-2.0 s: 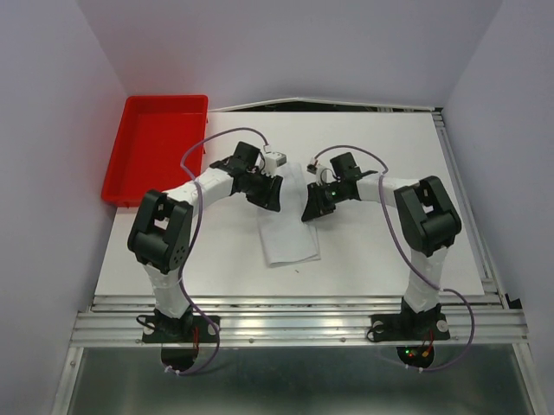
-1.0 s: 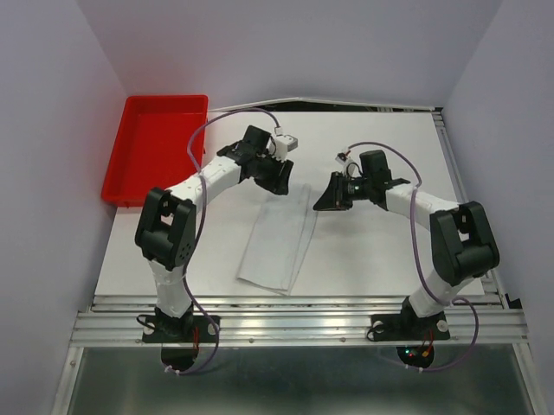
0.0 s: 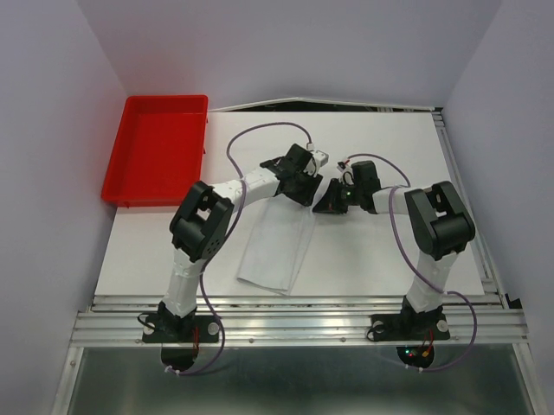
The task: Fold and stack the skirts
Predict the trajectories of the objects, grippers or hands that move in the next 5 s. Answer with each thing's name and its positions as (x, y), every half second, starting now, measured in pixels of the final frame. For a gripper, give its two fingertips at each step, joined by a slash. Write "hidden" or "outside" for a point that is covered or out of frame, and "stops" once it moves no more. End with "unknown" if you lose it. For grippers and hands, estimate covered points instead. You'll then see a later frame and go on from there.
white folded skirt: (280, 237) (280, 237) (280, 237) (281, 237) (284, 237) (288, 237) (288, 236) (289, 231) (293, 225) stops
robot's left gripper: (302, 198)/(311, 203) (305, 202)/(305, 202) (310, 198)/(310, 198) (315, 205)/(316, 206) (316, 207)/(318, 208) (305, 191)/(317, 201) (268, 238)/(273, 248) (267, 223)/(272, 231) (270, 237)/(275, 248) (272, 259)/(276, 269) (276, 266)/(279, 275)
robot's right gripper: (314, 209)/(314, 209) (314, 209)/(314, 209) (314, 209)/(314, 209) (314, 209)/(314, 209) (320, 210)/(320, 210) (330, 203)/(332, 203) (316, 189)/(319, 189) (313, 204)/(315, 204) (326, 199)/(327, 199) (331, 201)/(331, 201) (331, 201)/(331, 201)

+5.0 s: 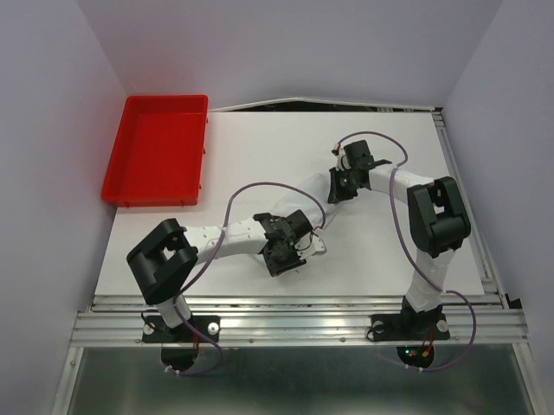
white folded skirt: (293, 225) (293, 225) (293, 225) (293, 225) (293, 225) (293, 225) (294, 212) (298, 214) (302, 224) stops
robot's left gripper: (276, 266)/(278, 274) (276, 268)/(276, 268) (274, 266)/(274, 266) (272, 273)/(272, 273) (274, 253)/(278, 268) (262, 241)/(268, 248) (270, 172)/(280, 180) (254, 193)/(264, 202) (305, 237)/(308, 256) (323, 262)/(325, 280) (328, 266)/(330, 277)
robot's right gripper: (331, 201)/(331, 201) (331, 201)/(331, 201) (331, 201)/(331, 201) (331, 201)/(331, 201) (329, 200)/(331, 199) (330, 197)/(331, 197) (326, 239)/(329, 237) (323, 211)/(327, 209) (325, 239)/(329, 239) (321, 243)/(325, 244) (321, 246)/(325, 247)

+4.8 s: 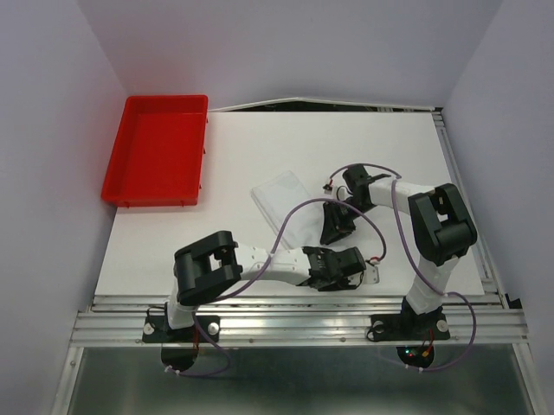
white folded skirt: (303, 224) (305, 225) (302, 243) (306, 238) (303, 236) (301, 235) (300, 235) (299, 235) (300, 235) (336, 219) (408, 224)
robot's left gripper: (327, 264)/(329, 280) (329, 269)/(329, 269) (321, 289)/(321, 289) (327, 268)/(327, 268) (309, 222)/(309, 222) (303, 214)/(303, 214) (286, 194)/(289, 201) (262, 178)/(273, 188) (240, 172)/(257, 182) (232, 172)/(250, 182) (234, 175)/(251, 185)
robot's right gripper: (320, 243)/(325, 244) (321, 246)/(325, 247) (308, 187)/(318, 181) (295, 203)/(302, 199) (292, 218)/(296, 215) (293, 219)/(296, 216) (292, 210)/(301, 204) (298, 185)/(312, 176) (291, 241)/(304, 228) (313, 227)/(327, 214) (399, 232)/(416, 216)

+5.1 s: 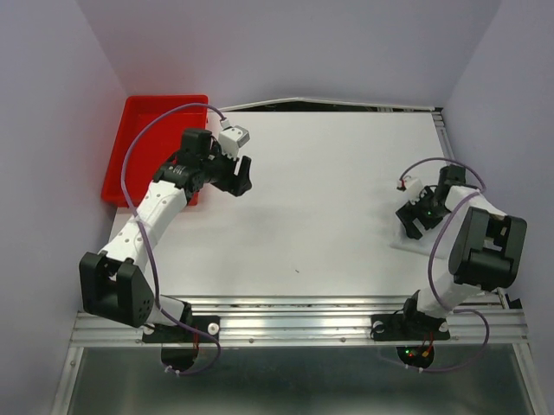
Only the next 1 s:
white folded skirt: (423, 227) (436, 252) (437, 252)
robot's left gripper: (235, 176)/(252, 186) (235, 174)/(253, 185) (233, 163)/(255, 177)
robot's right gripper: (411, 239)/(428, 222) (429, 268)/(444, 248) (439, 244)/(454, 224)

